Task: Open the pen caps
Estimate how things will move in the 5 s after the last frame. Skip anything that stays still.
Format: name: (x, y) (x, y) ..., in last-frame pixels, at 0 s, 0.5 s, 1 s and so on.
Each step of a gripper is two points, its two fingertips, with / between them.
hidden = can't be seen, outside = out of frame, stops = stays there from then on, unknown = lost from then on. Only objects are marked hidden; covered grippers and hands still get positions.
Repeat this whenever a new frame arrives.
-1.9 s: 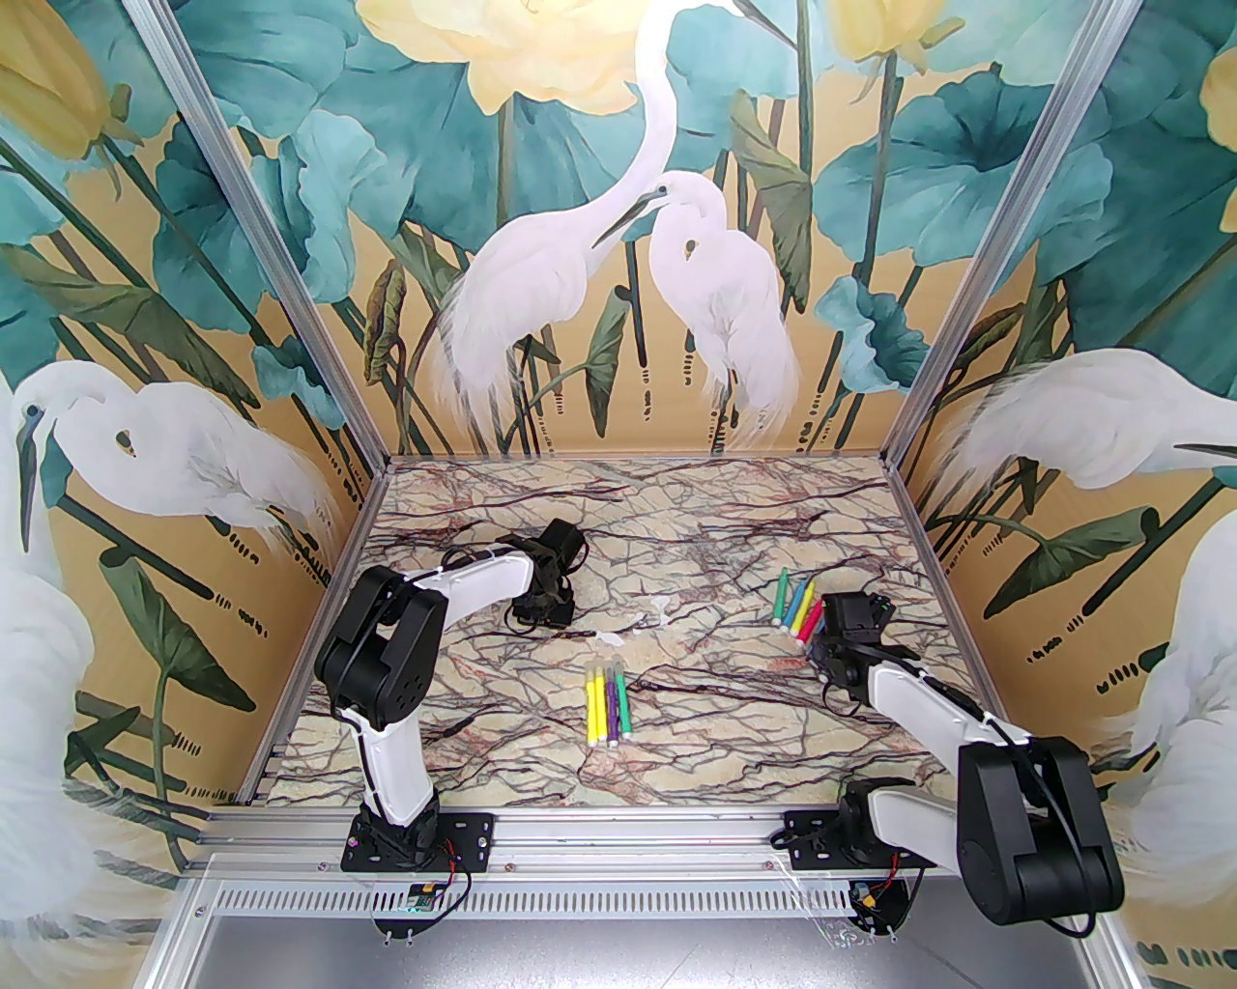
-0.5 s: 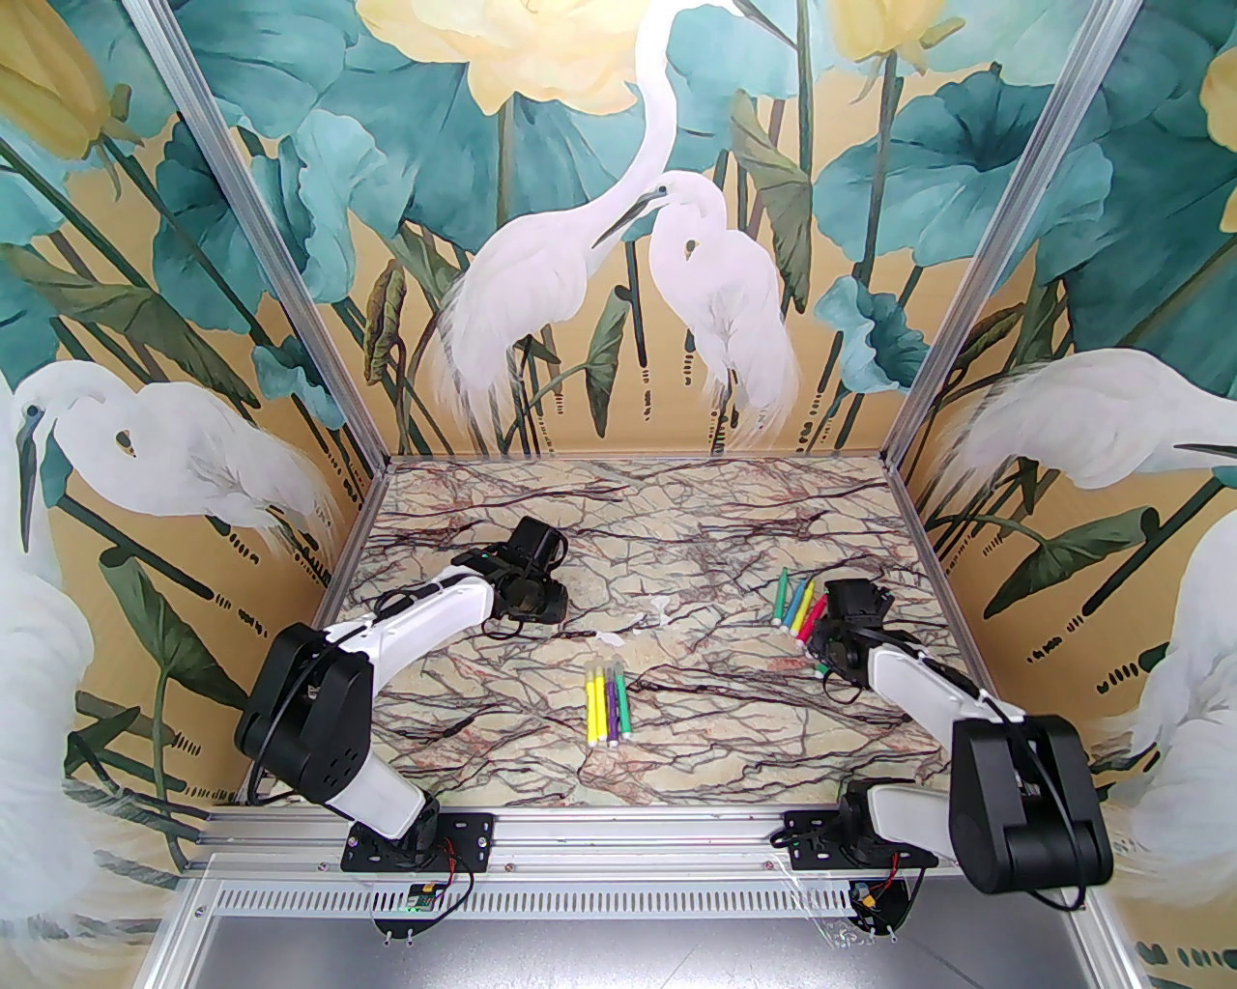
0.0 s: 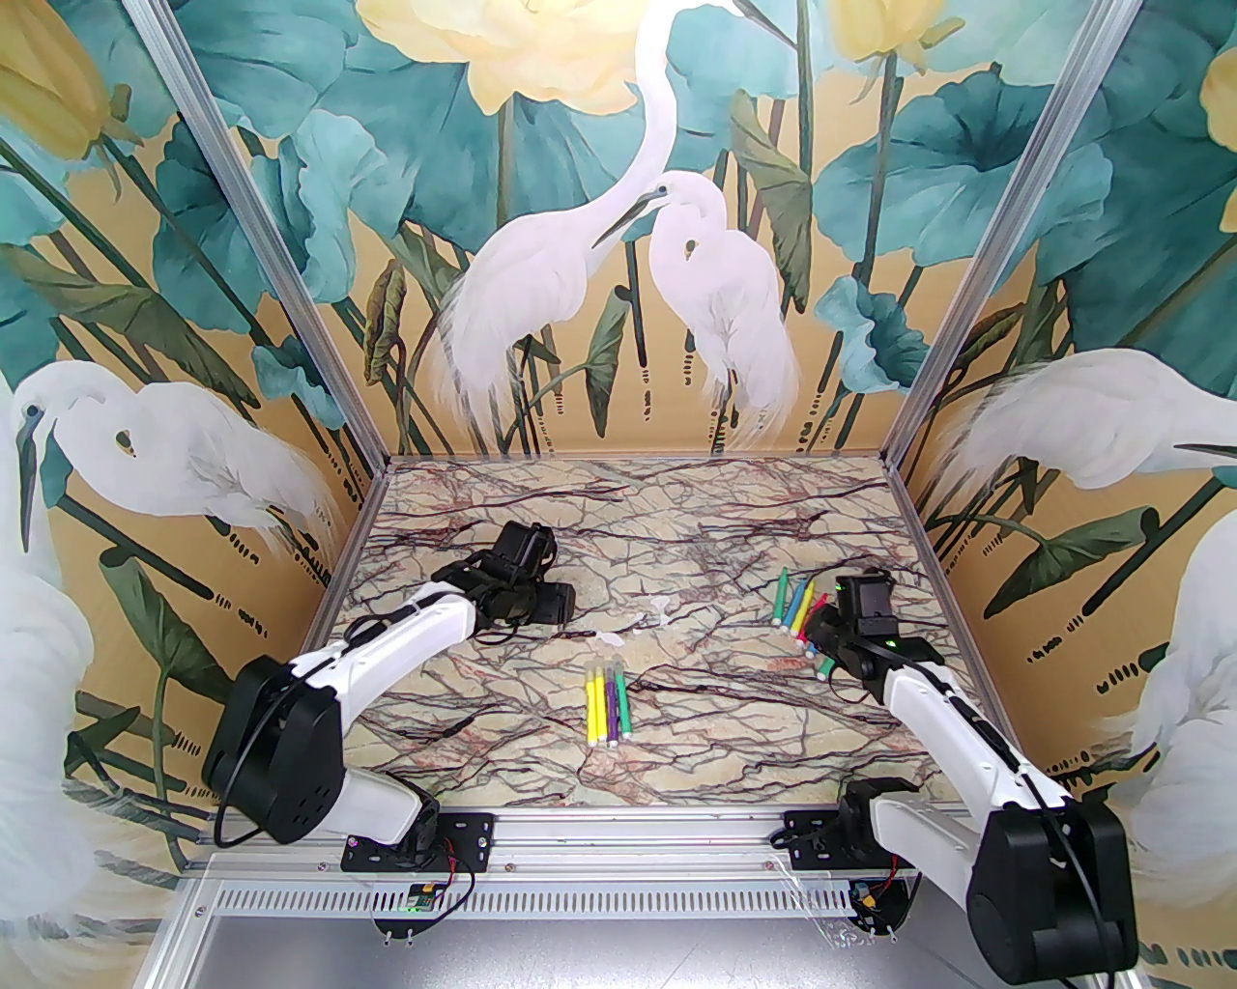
green highlighter pen: (624, 705) (624, 705) (624, 705) (624, 705) (624, 705) (626, 704) (632, 701) (639, 693) (648, 683) (657, 672) (660, 666)
right gripper: (810, 626)/(823, 637) (738, 620)/(746, 636) (671, 659)/(682, 668) (651, 674)/(666, 679) (631, 689)/(649, 690) (616, 700)/(636, 699) (625, 697)/(637, 695) (634, 690)/(643, 688) (643, 681)/(652, 678) (652, 672)/(661, 668) (654, 666)/(664, 662)

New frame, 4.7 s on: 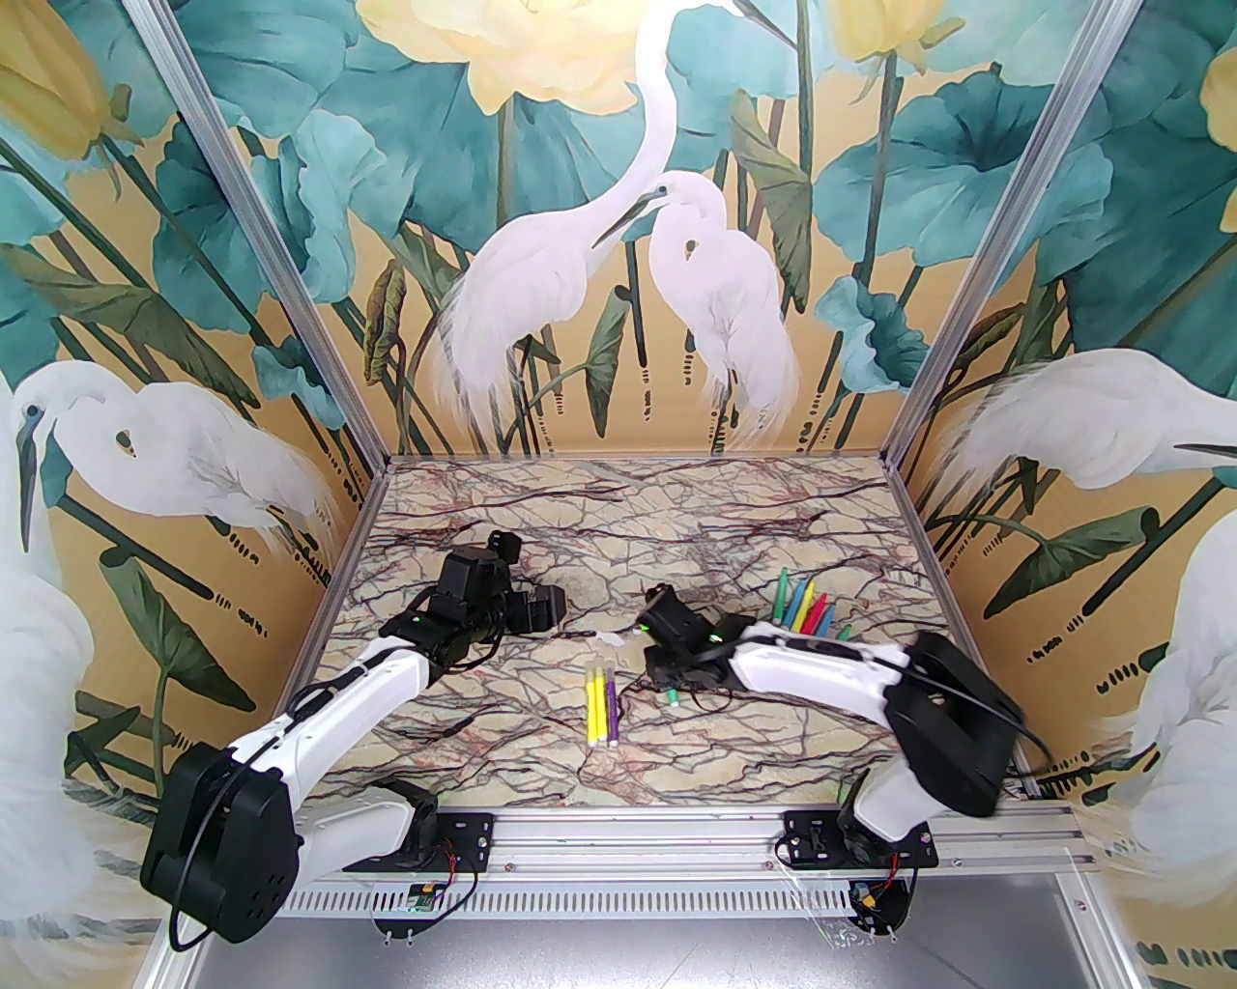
green highlighter pen: (661, 668) (659, 664) (657, 659) (653, 655) (647, 652) stops
clear pen cap: hidden hidden hidden (642, 615) (634, 613) (631, 611) (630, 609) (630, 607) (630, 606) (629, 605) (621, 597)
left gripper: (564, 616)/(564, 599) (590, 612)/(592, 597) (616, 609)/(619, 596) (634, 607)/(638, 594) (641, 607)/(644, 593) (643, 605)/(647, 593) (644, 603)/(647, 593) (644, 600)/(646, 593) (644, 597)/(645, 592) (644, 594)/(644, 590) (636, 586)/(636, 582)
right gripper: (655, 668)/(665, 665) (653, 664)/(663, 660) (651, 659)/(660, 656) (647, 655)/(656, 651) (639, 650)/(649, 646) stops

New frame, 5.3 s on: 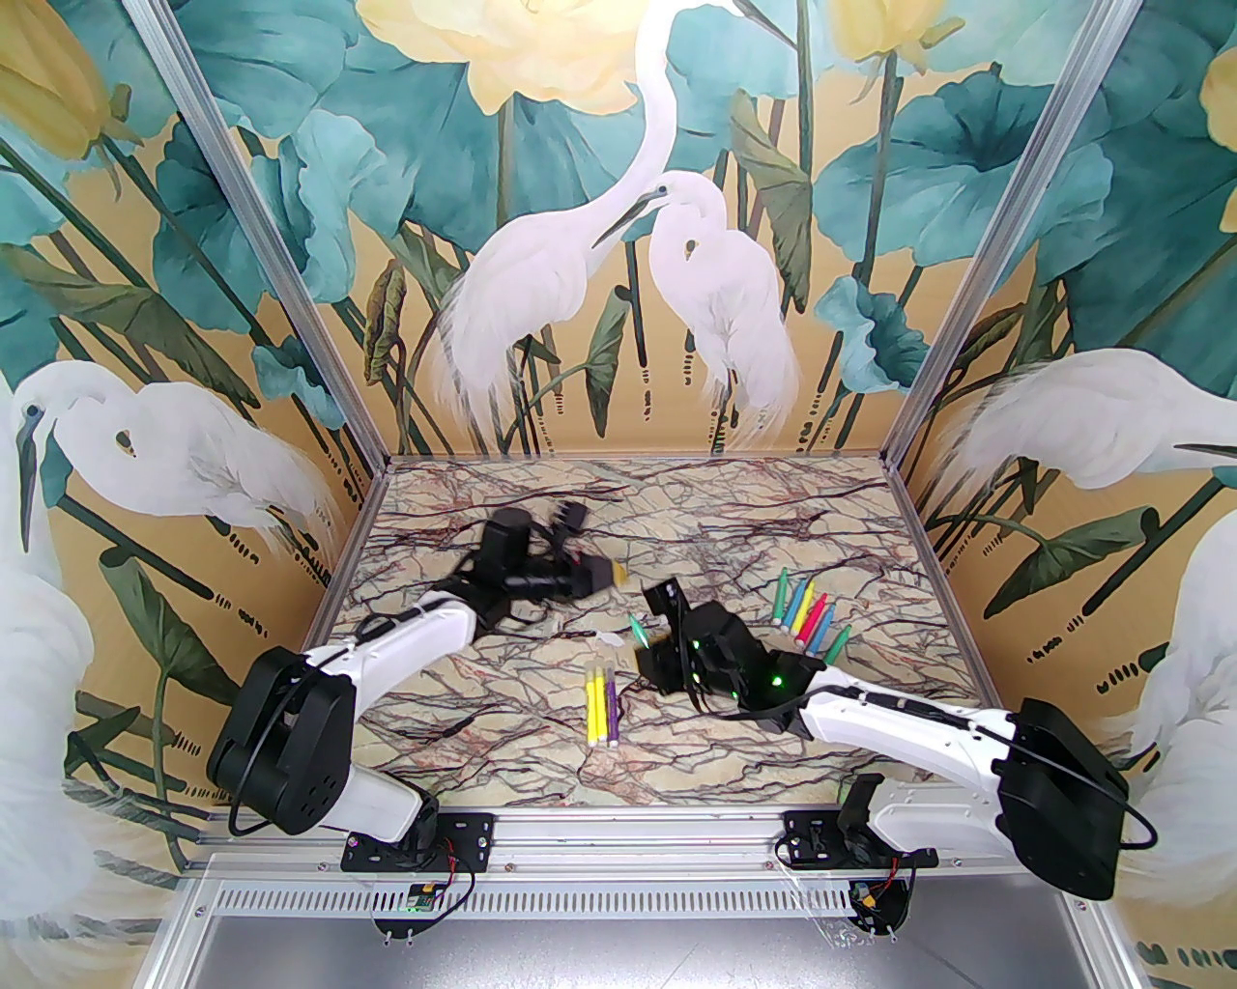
green highlighter pen: (649, 653) (667, 668) (700, 655) (747, 649) (790, 659) (833, 668) (850, 681) stops
left gripper: (624, 576)/(624, 572) (601, 560)/(601, 556) (557, 574)/(555, 571) (518, 587)/(516, 583) (501, 597)/(499, 593) (483, 607)/(481, 603) (472, 603)/(470, 599) stops
right gripper: (640, 657)/(651, 651) (657, 670)/(669, 666) (690, 657)/(702, 653) (739, 650)/(751, 647) (783, 656)/(795, 657) (827, 663)/(839, 666) (846, 673)/(857, 679) (845, 668)/(854, 674) (844, 668)/(855, 674) (842, 665)/(859, 674) (816, 653)/(833, 664)

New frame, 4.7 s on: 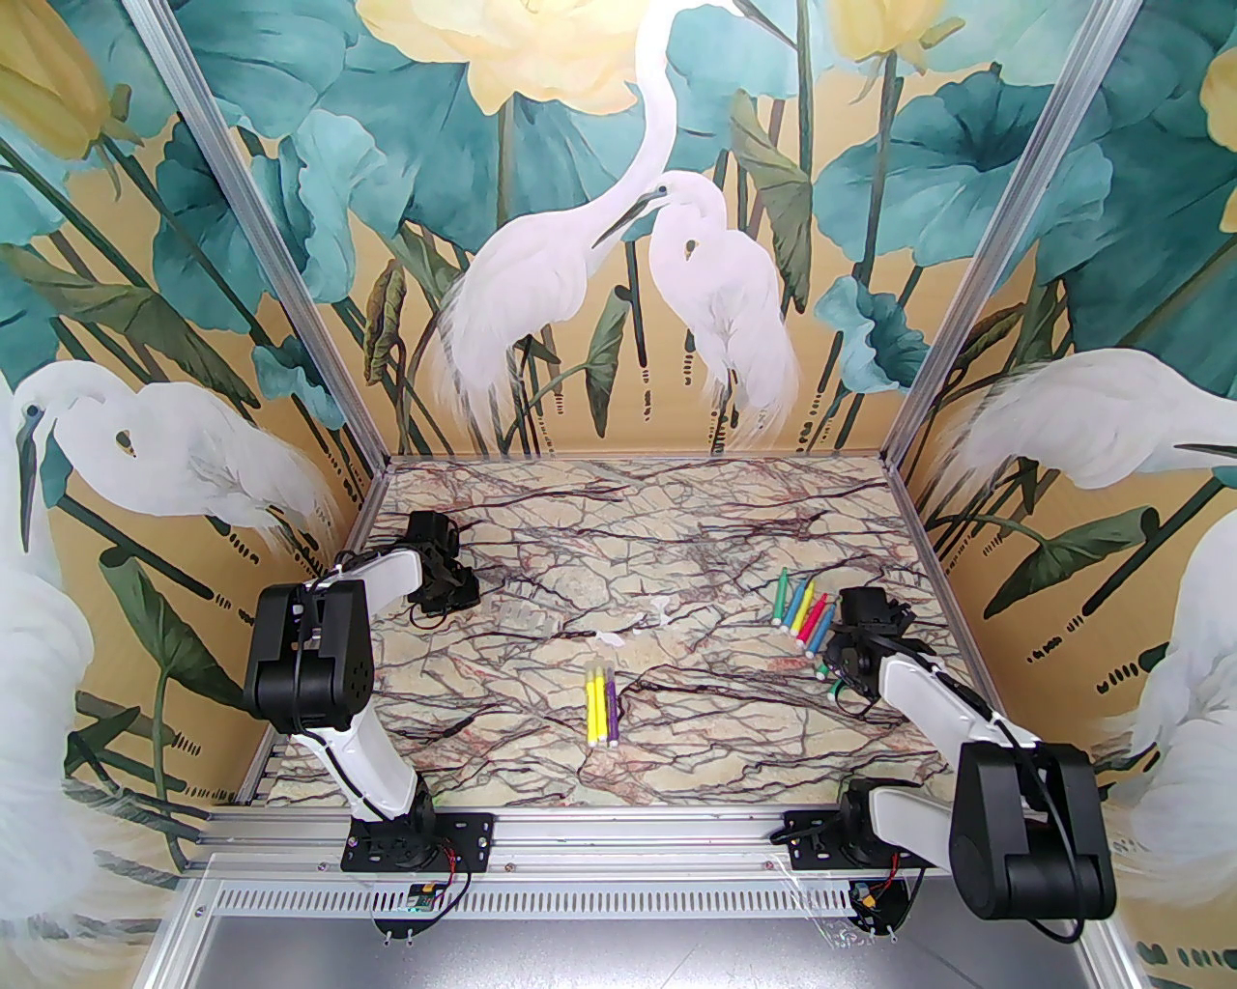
purple highlighter pen: (611, 709) (611, 709) (611, 709) (611, 709) (611, 709) (611, 709) (611, 709) (619, 707) (632, 703) (630, 703) (630, 681)
left gripper: (477, 603)/(470, 593) (482, 599)/(475, 588) (487, 594)/(481, 583) (496, 591)/(490, 579) (519, 591)/(516, 577) (532, 589)/(530, 573) (535, 587)/(533, 572) (535, 587)/(534, 572) (535, 587)/(534, 572) (535, 585)/(534, 570) (562, 584)/(562, 570)
right gripper: (841, 665)/(860, 674) (799, 646)/(815, 657) (758, 627)/(770, 640) (711, 621)/(722, 633) (643, 664)/(658, 669) (606, 696)/(625, 696) (604, 706)/(622, 703) (613, 705)/(628, 701) (624, 701)/(636, 697) (622, 701)/(634, 697) (622, 682)/(634, 678)

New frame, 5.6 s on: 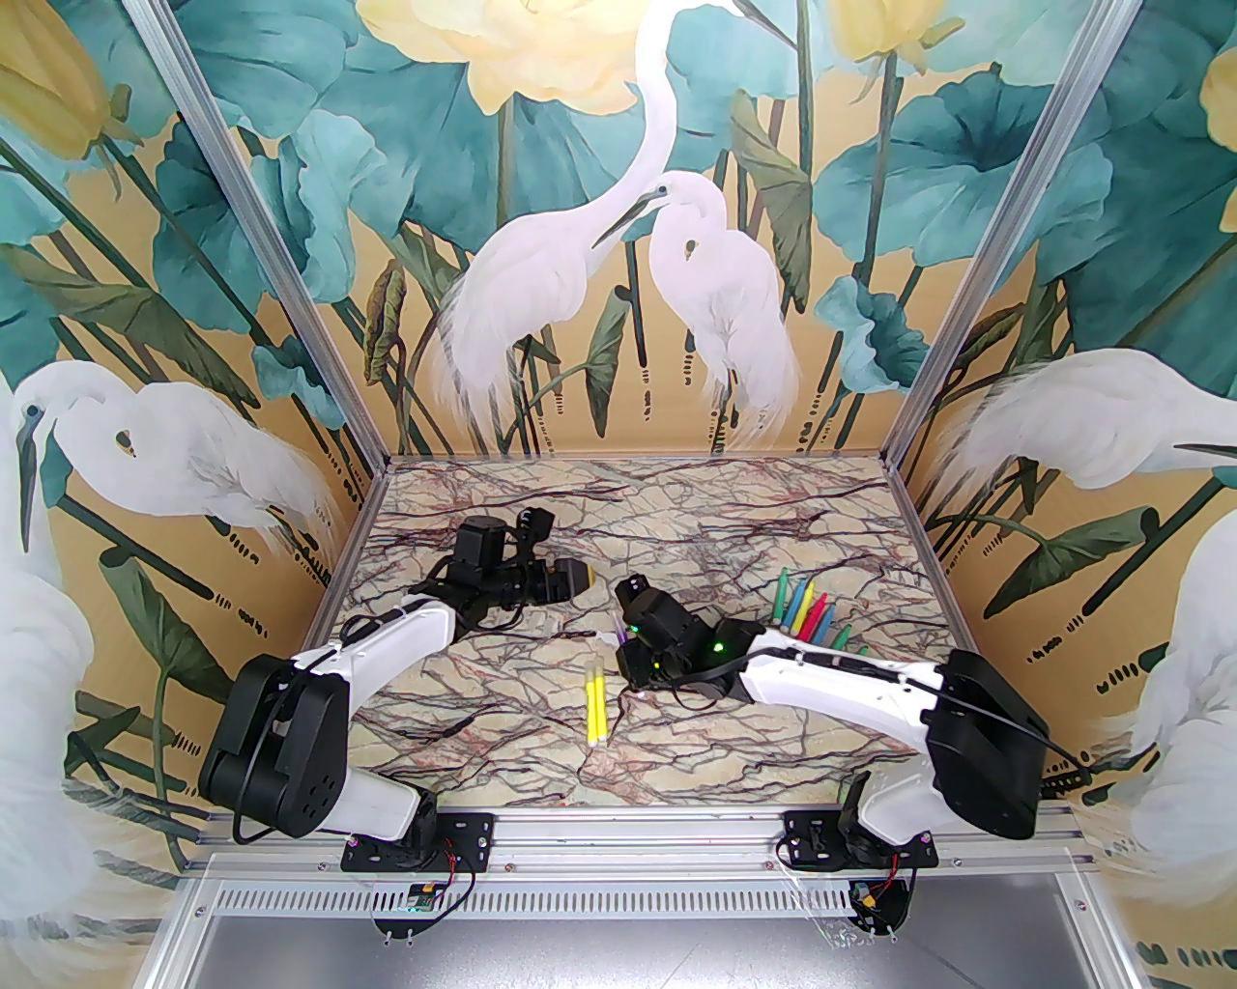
purple highlighter pen: (630, 655) (623, 647) (621, 634) (620, 630) (622, 627) (624, 625) (627, 626) (640, 645) (662, 653) hidden hidden
clear pen cap: (617, 620) (610, 612) (609, 600) (609, 593) (610, 592) (611, 590) (614, 589) (617, 576) (609, 569) hidden hidden
left gripper: (593, 583)/(595, 570) (617, 586)/(620, 573) (624, 589)/(627, 577) (624, 583)/(626, 578) (626, 581)/(626, 576) (626, 578)/(626, 574) (630, 578)/(630, 574) (632, 567)/(632, 564) (621, 561)/(621, 557) (595, 588)/(593, 585) (576, 613)/(572, 611)
right gripper: (622, 659)/(634, 655) (617, 651)/(629, 647) (613, 638)/(625, 634) (613, 632)/(624, 628) (613, 630)/(624, 626) (614, 629)/(625, 625) (617, 630)/(629, 626) (632, 651)/(643, 647) (653, 657)/(664, 653) (719, 645)/(730, 644) (791, 647)/(802, 648)

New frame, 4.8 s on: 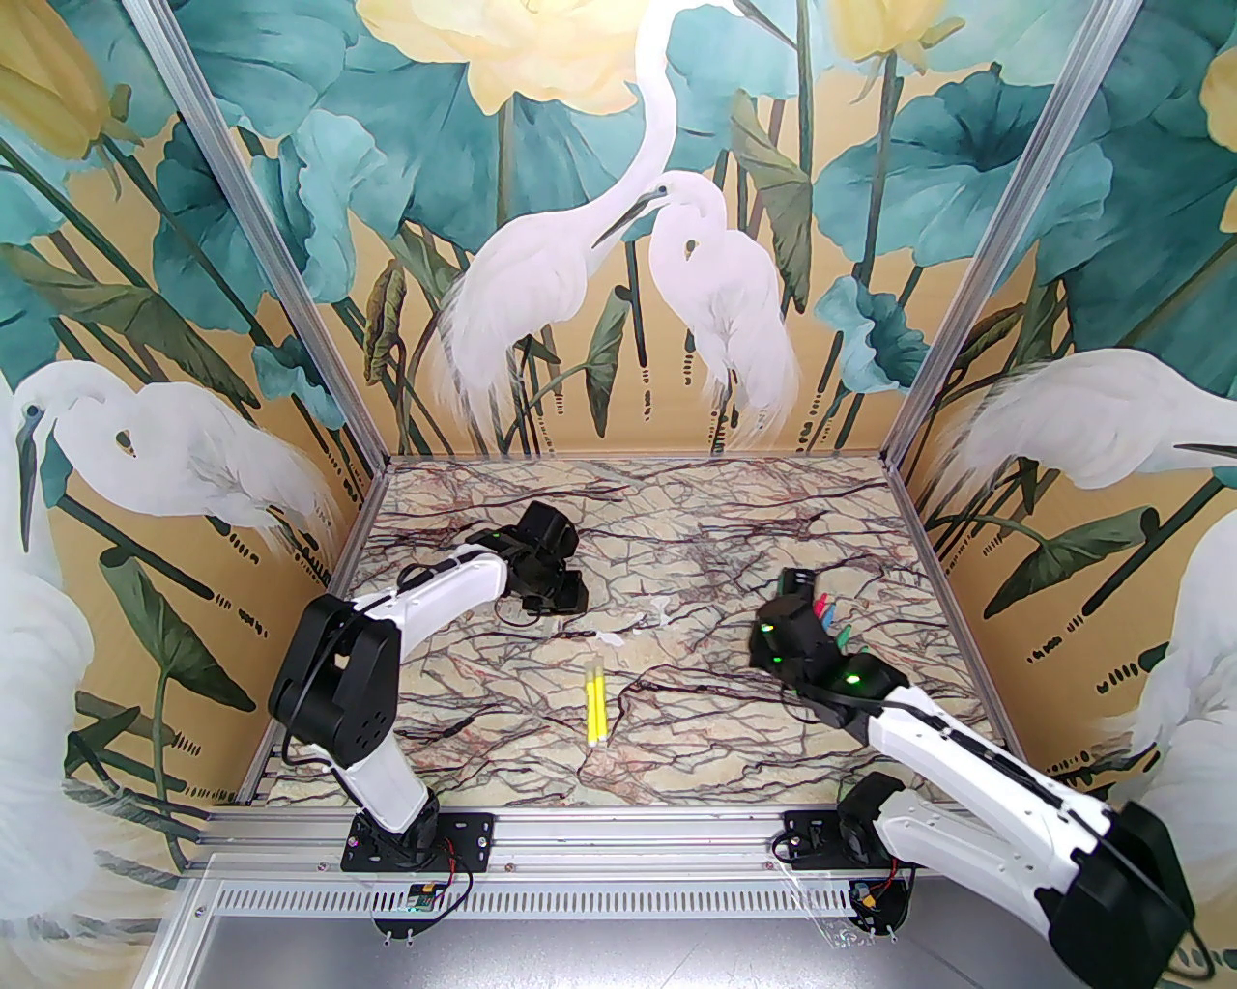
left gripper: (580, 607)/(576, 605) (573, 617)/(569, 616) (570, 621)/(566, 619) (570, 624)/(566, 622) (570, 626)/(566, 624) (574, 626)/(563, 622) (573, 627)/(559, 621) (571, 624)/(557, 616) (570, 616)/(559, 608) (568, 609)/(560, 599) (547, 605)/(542, 592)
right gripper: (760, 637)/(771, 637) (814, 657)/(826, 661) (838, 672)/(849, 677) (843, 674)/(854, 679) (843, 672)/(854, 678) (837, 670)/(856, 682) (832, 668)/(851, 679) (803, 658)/(820, 670) (754, 641)/(766, 654) (705, 625)/(713, 638) (615, 662)/(630, 666)

